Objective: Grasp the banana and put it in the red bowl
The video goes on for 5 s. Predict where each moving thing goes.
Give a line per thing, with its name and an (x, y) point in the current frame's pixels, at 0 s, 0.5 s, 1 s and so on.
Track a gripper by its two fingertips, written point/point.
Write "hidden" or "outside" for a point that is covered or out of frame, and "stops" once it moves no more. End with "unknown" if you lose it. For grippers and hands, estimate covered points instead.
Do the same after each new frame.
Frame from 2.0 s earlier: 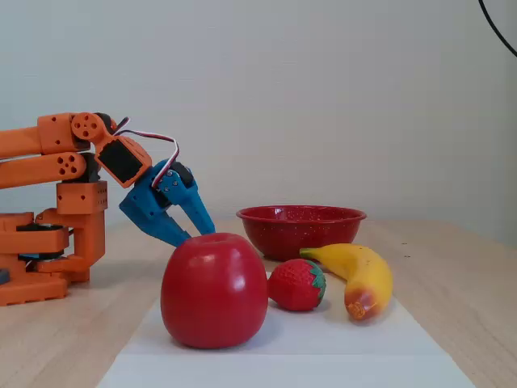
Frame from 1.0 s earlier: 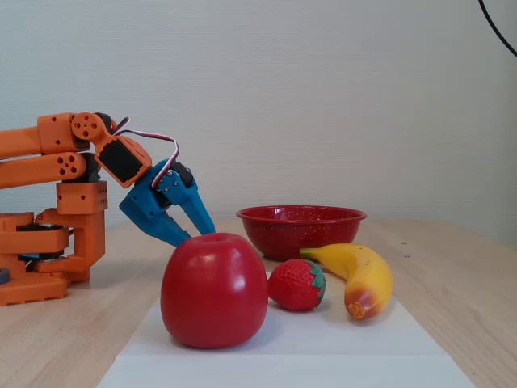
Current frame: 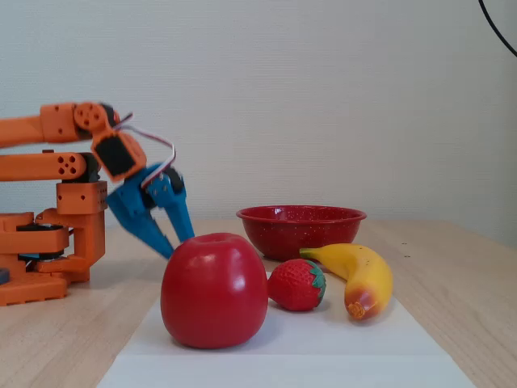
blue robot gripper: (183, 265)/(193, 260) (187, 202)/(192, 197) (223, 183)/(229, 179) (257, 176)/(263, 173) (297, 193)/(307, 191) (312, 223)/(373, 215) (318, 252)/(414, 215) (326, 266)/(431, 218) (340, 272)/(441, 218) (341, 279)/(434, 239) (339, 287)/(422, 266)

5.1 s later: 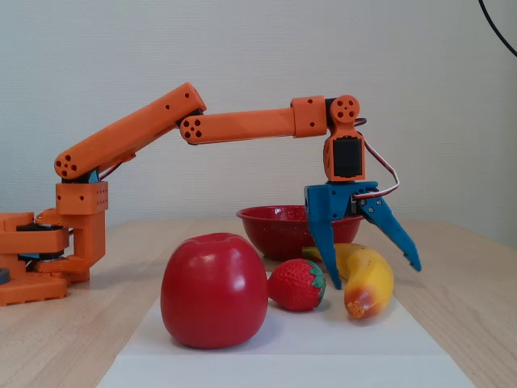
yellow banana: (361, 273) (356, 260) (351, 247) (346, 234) (325, 198) (305, 162) (287, 164) (288, 175) (317, 197) (320, 207) (312, 209)
blue robot gripper: (338, 289)/(419, 271) (336, 273)/(408, 262) (334, 258)/(396, 254) (332, 242)/(385, 245) (312, 206)/(363, 204) (292, 170)/(341, 163) (282, 178)/(319, 163) (275, 186)/(308, 163) (273, 193)/(313, 164) (272, 169)/(284, 160) (259, 127)/(264, 122)

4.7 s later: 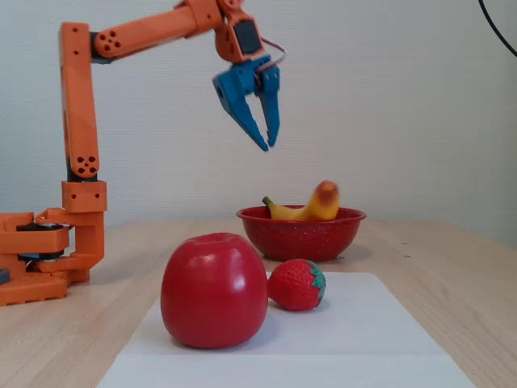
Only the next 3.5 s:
blue robot gripper: (267, 150)/(271, 146) (254, 111)/(259, 105) (248, 149)/(251, 142) (237, 184)/(241, 177) (226, 219)/(232, 212) (209, 251)/(218, 243) stops

